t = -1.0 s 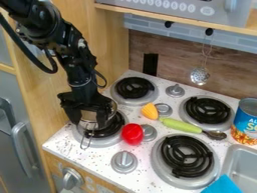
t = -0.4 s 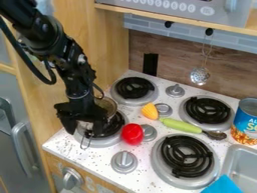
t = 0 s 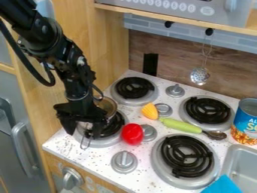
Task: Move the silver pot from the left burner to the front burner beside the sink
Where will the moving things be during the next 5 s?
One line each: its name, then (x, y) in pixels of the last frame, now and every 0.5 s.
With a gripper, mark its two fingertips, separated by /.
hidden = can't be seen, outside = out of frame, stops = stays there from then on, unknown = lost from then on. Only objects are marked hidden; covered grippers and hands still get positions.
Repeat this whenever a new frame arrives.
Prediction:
silver pot with wire handle: (97, 115) (97, 115) (97, 115) (98, 116) (101, 116) (102, 116) (102, 116) (105, 114) (110, 115) (118, 115) (139, 114)
black robot gripper: (71, 135)/(96, 138) (75, 135)/(99, 137) (78, 137)/(100, 138) (82, 139)/(99, 141) (85, 140)/(97, 142) (85, 140)/(97, 142) (84, 142)/(96, 143) (86, 141)/(98, 142) (90, 141)/(102, 143) (95, 141)/(107, 143) (110, 140)/(125, 143)

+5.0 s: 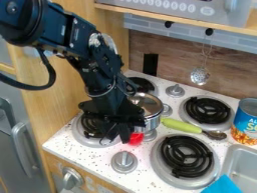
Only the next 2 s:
silver pot with wire handle: (139, 114) (142, 115) (158, 130) (175, 146) (185, 156)
black robot gripper: (110, 140)/(125, 143) (115, 143)/(129, 146) (131, 159)/(146, 164) (148, 175)/(163, 181) (159, 184)/(173, 191)

